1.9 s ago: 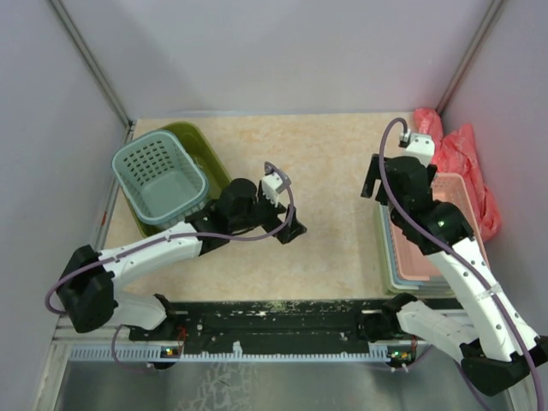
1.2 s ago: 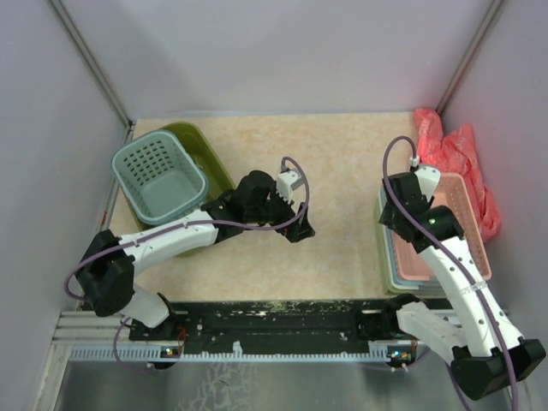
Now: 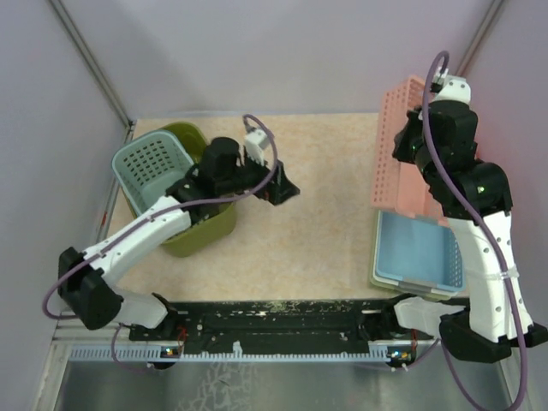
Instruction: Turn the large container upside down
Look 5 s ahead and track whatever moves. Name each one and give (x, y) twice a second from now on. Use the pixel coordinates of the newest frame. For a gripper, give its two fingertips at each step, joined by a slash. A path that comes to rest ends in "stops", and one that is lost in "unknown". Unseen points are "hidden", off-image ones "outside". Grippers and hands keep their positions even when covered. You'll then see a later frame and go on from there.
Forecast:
pink perforated basket: (420, 154) (345, 149) (271, 147) (279, 165) (301, 176) (314, 177) (320, 175) (324, 173) (329, 182) (342, 188) (341, 188)
robot's left gripper: (278, 178)/(298, 190) (214, 150)/(241, 155) (202, 154)/(230, 156) (210, 161)/(237, 165) (216, 163)/(242, 167) (220, 164)/(245, 169) (222, 164)/(247, 169) (224, 164)/(248, 169) (229, 167)/(252, 172) (232, 167)/(254, 173) (248, 171)/(271, 181)
robot's right gripper: (399, 137)/(400, 137) (303, 121)/(304, 121) (265, 130)/(265, 131) (284, 145)/(284, 145) (308, 152)/(308, 152) (323, 153)/(323, 153) (337, 151)/(338, 156) (346, 150)/(350, 156) (357, 152)/(368, 162) (357, 152)/(379, 164) (352, 158)/(377, 169)

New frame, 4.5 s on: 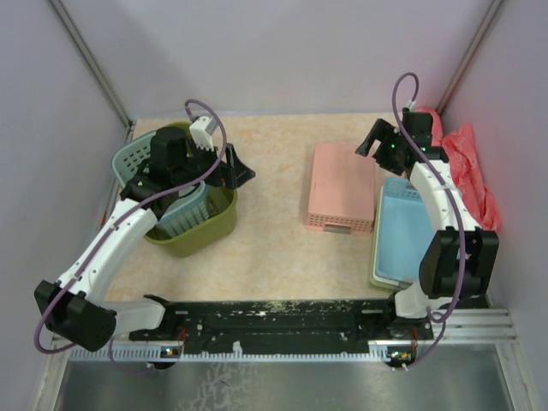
pink perforated basket: (342, 188) (341, 188) (319, 188) (277, 188) (274, 183) (257, 155) (247, 144) stops
blue perforated basket: (420, 235) (420, 235) (420, 235) (420, 235) (420, 235) (420, 235) (420, 235) (420, 235) (420, 235) (420, 227) (407, 167)
white perforated basket: (416, 240) (416, 240) (416, 240) (416, 240) (416, 240) (416, 240) (416, 240) (416, 240) (416, 240) (414, 239) (404, 233)
light green perforated basket: (412, 243) (412, 243) (412, 243) (412, 243) (412, 243) (412, 243) (412, 243) (412, 243) (412, 243) (409, 242) (400, 238)
robot's left gripper: (232, 167)/(254, 173) (248, 171)/(271, 181) (246, 171)/(270, 180) (245, 174)/(270, 183) (230, 161)/(257, 164) (226, 159)/(252, 162) (237, 162)/(263, 168) (277, 183)/(301, 197) (277, 183)/(301, 198) (277, 183)/(301, 198) (271, 184)/(295, 197)
robot's right gripper: (357, 152)/(379, 164) (352, 158)/(377, 168) (324, 166)/(347, 175) (302, 158)/(325, 166) (294, 223)/(320, 221) (256, 170)/(280, 172) (312, 151)/(342, 155) (370, 212)/(395, 220) (379, 224)/(386, 227) (391, 212)/(392, 212) (390, 154)/(391, 154)

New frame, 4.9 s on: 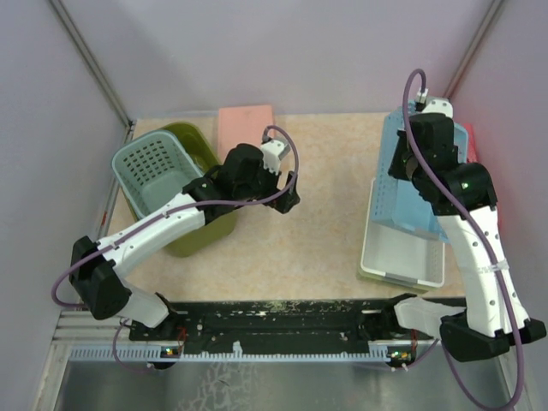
blue perforated basket: (419, 175) (334, 120) (292, 147) (292, 164) (310, 166) (317, 166) (333, 178) (334, 178) (334, 178) (334, 178) (319, 173)
robot's left gripper: (274, 184)/(298, 198) (230, 161)/(257, 165) (230, 162)/(256, 166) (231, 163)/(257, 167) (233, 164)/(259, 168) (237, 166)/(261, 171) (239, 168)/(264, 173) stops
robot's right gripper: (397, 161)/(398, 161) (328, 114)/(328, 114) (292, 133)/(292, 133) (299, 146)/(299, 146) (326, 150)/(326, 150) (338, 148)/(346, 161) (358, 145)/(377, 157) (316, 189)/(336, 191) (332, 197)/(350, 200) (343, 181)/(367, 187) (337, 173)/(361, 180)

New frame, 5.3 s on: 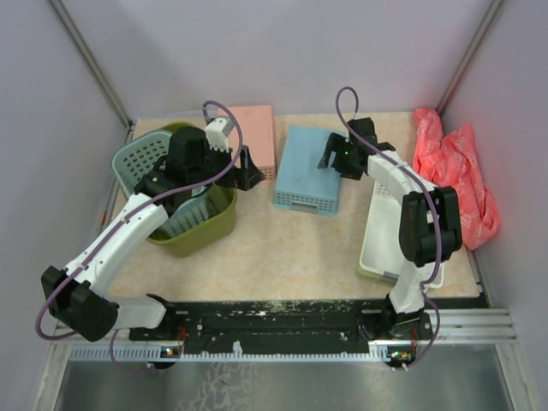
pink perforated basket: (247, 144) (245, 141) (245, 141) (245, 141) (243, 141) (236, 140) (229, 139) stops
blue perforated basket: (309, 170) (306, 169) (308, 161) (312, 149) (310, 148) (301, 147) (291, 146) stops
white perforated basket: (404, 233) (404, 233) (404, 233) (404, 233) (404, 233) (404, 233) (404, 233) (404, 233) (405, 234) (408, 226) (414, 206)
light green perforated basket: (400, 238) (400, 238) (400, 238) (400, 238) (400, 238) (400, 238) (400, 238) (400, 238) (400, 238) (395, 236) (384, 229)
robot's left gripper: (239, 170)/(264, 176) (237, 169)/(262, 175) (239, 168)/(263, 175) (237, 168)/(261, 175) (237, 169)/(261, 176) (237, 170)/(261, 177) (240, 172)/(264, 180) (274, 184)/(296, 198) stops
robot's right gripper: (319, 167)/(340, 175) (317, 179)/(341, 183) (310, 203)/(334, 206) (325, 174)/(349, 177) (335, 140)/(353, 151) (307, 135)/(324, 144) (333, 131)/(356, 140) (371, 190)/(394, 200) (369, 221)/(375, 224) (374, 219)/(375, 219) (398, 184)/(399, 185)

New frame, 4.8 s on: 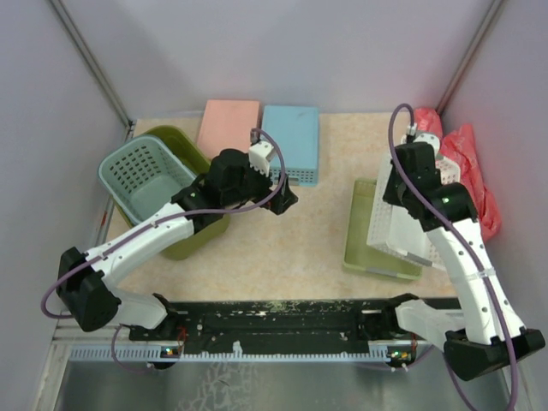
white perforated basket: (414, 210) (406, 196) (344, 166) (288, 180) (266, 214) (264, 222) (273, 227) (280, 230) (293, 242) stops
robot's left gripper: (274, 184)/(297, 198) (273, 183)/(296, 197) (246, 171)/(271, 177) (233, 153)/(259, 159) (218, 137)/(246, 141) (222, 139)/(249, 143) (226, 141)/(252, 145) (230, 143)/(256, 147) (232, 144)/(257, 149) (256, 164)/(280, 172) (257, 167)/(280, 175)
robot's right gripper: (392, 191)/(393, 191) (390, 181)/(391, 181) (343, 156)/(344, 156) (288, 172)/(289, 173) (269, 201)/(269, 201) (270, 210)/(270, 210) (290, 210)/(295, 219) (302, 210)/(318, 221) (318, 214)/(339, 222) (340, 217)/(358, 221) (342, 223)/(343, 224)

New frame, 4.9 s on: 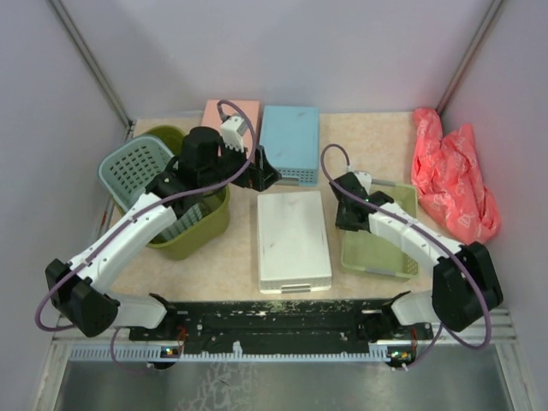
white perforated basket: (294, 242) (282, 243) (259, 248) (252, 249) stops
light green perforated basket: (380, 229) (341, 223) (307, 223) (310, 223) (317, 220) (339, 233) (345, 237) (345, 237) (354, 233) (369, 227) (376, 224)
olive green tub: (171, 193) (171, 193) (168, 193) (162, 193) stops
teal rounded basket: (152, 186) (152, 186) (148, 186) (141, 186) stops
robot's left gripper: (257, 167)/(280, 175) (255, 164)/(279, 173) (253, 157)/(278, 165) (252, 155)/(277, 164) (253, 156)/(278, 164) (254, 156)/(278, 165) (253, 156)/(278, 164) (236, 154)/(264, 157) stops
robot's right gripper: (344, 225)/(345, 225) (315, 220)/(315, 220) (294, 211)/(294, 212) (312, 211)/(312, 212) (334, 207)/(342, 214) (373, 212)/(388, 220) (326, 227)/(343, 228) (298, 243)/(312, 242) (314, 236)/(325, 235) (346, 211)/(359, 213) (354, 242)/(369, 249)

